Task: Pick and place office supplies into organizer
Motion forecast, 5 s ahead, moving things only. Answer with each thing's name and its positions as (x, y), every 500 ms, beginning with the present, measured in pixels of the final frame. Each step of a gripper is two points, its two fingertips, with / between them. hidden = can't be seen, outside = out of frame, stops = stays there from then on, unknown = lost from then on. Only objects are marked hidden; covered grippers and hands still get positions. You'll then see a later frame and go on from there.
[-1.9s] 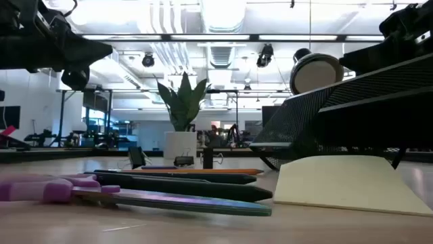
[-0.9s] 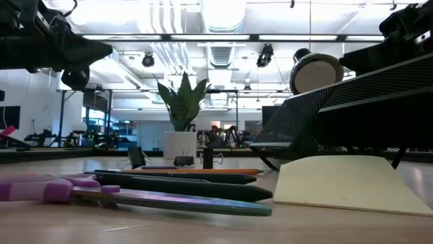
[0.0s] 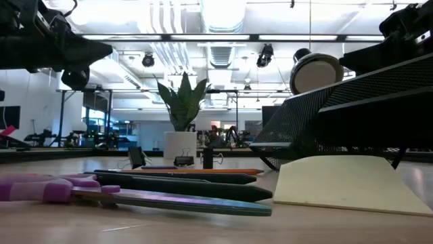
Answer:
robot's left gripper: (111, 57)/(111, 57) (111, 57)/(111, 57) (111, 57)/(111, 57) (111, 57)/(111, 57) (111, 58)/(111, 58) (111, 51)/(111, 51) (106, 20)/(106, 20) (103, 11)/(103, 11) (102, 7)/(102, 7) (99, 2)/(99, 2) (99, 1)/(99, 1)
robot's right gripper: (342, 60)/(338, 63) outside/(382, 5) outside outside outside outside outside outside outside outside outside

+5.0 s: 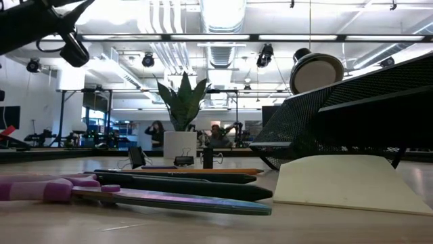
robot's left gripper: (98, 0)/(98, 0) outside outside outside outside (112, 26)/(107, 14) (119, 40)/(114, 29) (121, 51)/(117, 40) (121, 50)/(117, 40) (134, 42)/(130, 31) (163, 83)/(157, 73)
robot's right gripper: outside outside outside outside outside outside outside (393, 137)/(399, 132) (383, 132)/(392, 129) (300, 23)/(311, 26) (317, 36)/(321, 36)

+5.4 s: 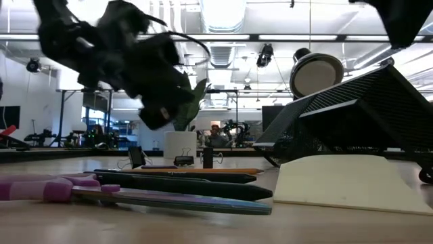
black mesh desk organizer: (354, 122) (354, 122) (359, 121) (363, 120) (345, 118) (304, 145) (303, 145) (303, 145) (315, 145) (327, 142) (283, 139)
black binder clip: (210, 159) (210, 159) (206, 158) (200, 158) stops
black pen: (177, 176) (177, 176) (177, 176) (177, 176) (177, 176) (168, 176) stops
orange pencil: (184, 171) (184, 171) (184, 171) (184, 171) (184, 171) (158, 171) stops
robot's left gripper: (193, 100)/(190, 89) (242, 132)/(242, 131) (254, 164)/(254, 164) (284, 140)/(285, 139) (310, 95)/(311, 94) (288, 74)/(289, 74) (252, 106)/(252, 106) (249, 120)/(249, 120) (257, 145)/(257, 144) (252, 155)/(252, 154) (246, 136)/(246, 135)
robot's right gripper: (402, 48)/(406, 48) (385, 71)/(389, 71) (388, 86)/(391, 86) (379, 111)/(383, 111) (379, 124)/(383, 124) (385, 140)/(389, 140) (328, 80)/(331, 82) (307, 98)/(311, 100) (322, 115)/(325, 116) (320, 126)/(323, 126) (299, 121)/(301, 120)

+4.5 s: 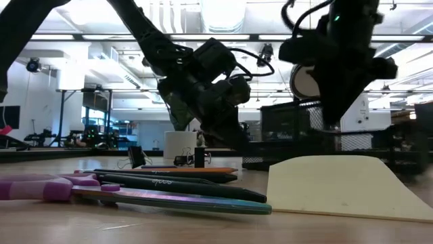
black mesh desk organizer: (327, 142) (283, 139) (284, 139) (284, 139) (284, 139) (287, 138) (296, 138) (299, 141) (290, 140) stops
robot's left gripper: (252, 155)/(252, 154) (246, 136)/(246, 135) (236, 127)/(236, 127) (191, 112)/(191, 112) (143, 110)/(143, 109) (142, 104)/(142, 103) (141, 100)/(141, 99) (139, 101)/(139, 100) (133, 102)/(133, 101) (112, 106)/(111, 105) (95, 93)/(94, 92)
robot's right gripper: (320, 126)/(323, 126) (299, 121)/(301, 120) (315, 100)/(318, 100) (297, 84)/(295, 83) (283, 109)/(268, 102) (282, 133)/(273, 129) (254, 113)/(254, 113) (246, 115)/(246, 115) (247, 83)/(244, 82) (184, 110)/(175, 104) (191, 138)/(186, 132)

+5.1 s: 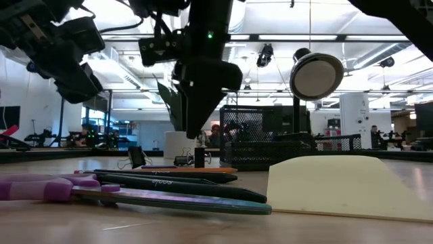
black binder clip: (200, 158) (200, 158) (202, 158) (203, 158) (199, 158) (195, 158) (195, 158) (195, 158) (196, 157) (209, 93) (258, 132)
robot's right gripper: (190, 138)/(187, 132) (202, 155)/(199, 148) (201, 164)/(201, 157) (204, 165)/(203, 161) (201, 155)/(201, 155) (203, 149)/(203, 149) (203, 157)/(202, 151) (207, 161)/(206, 159) (209, 166)/(209, 166) (227, 106)/(227, 106) (267, 134)/(267, 134)

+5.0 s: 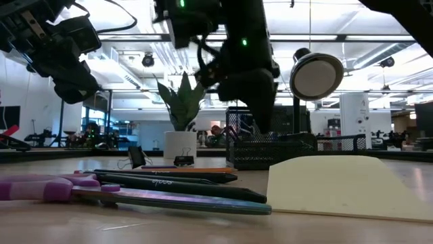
black binder clip: (258, 132) (260, 155) stops
black binder clip: (184, 159) (184, 159) (184, 159) (182, 159) (181, 159) (179, 159) (178, 159) (176, 159) (177, 157) (179, 155) (201, 112)
robot's right gripper: (267, 134)/(267, 134) (266, 138)/(267, 133) (176, 127)/(177, 119) (185, 149)/(182, 143) (190, 161)/(189, 157) (185, 156)/(185, 155) (180, 127)/(180, 127) (179, 148)/(180, 143) (167, 155)/(168, 148) (180, 157)/(180, 154) (179, 110)/(179, 110)

